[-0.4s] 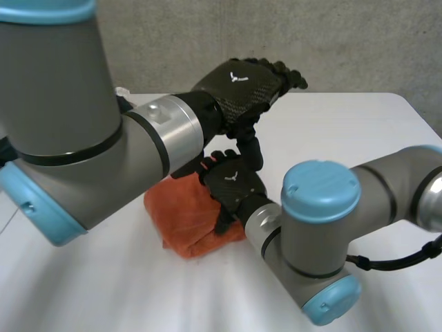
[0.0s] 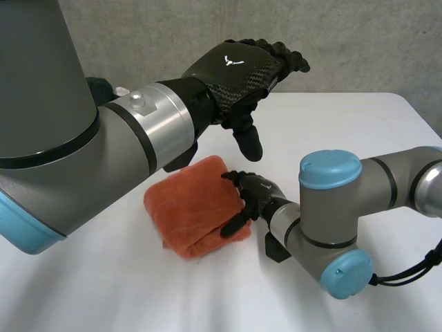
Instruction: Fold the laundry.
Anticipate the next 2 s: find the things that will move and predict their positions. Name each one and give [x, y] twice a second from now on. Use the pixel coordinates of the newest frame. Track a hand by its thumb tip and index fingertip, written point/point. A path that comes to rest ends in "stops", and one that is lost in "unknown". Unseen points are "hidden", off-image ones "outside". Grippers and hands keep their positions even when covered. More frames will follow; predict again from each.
orange towel: [198, 207] [210, 196] [358, 136] [374, 138] [390, 141]
left robot hand: [256, 158]/[307, 69] [251, 156]/[300, 68] [244, 150]/[289, 66] [241, 154]/[285, 72] [237, 157]/[281, 78]
right robot hand: [223, 234]/[223, 176] [244, 207]/[239, 176] [389, 126]/[395, 107] [398, 134]/[407, 113] [408, 142]/[420, 120]

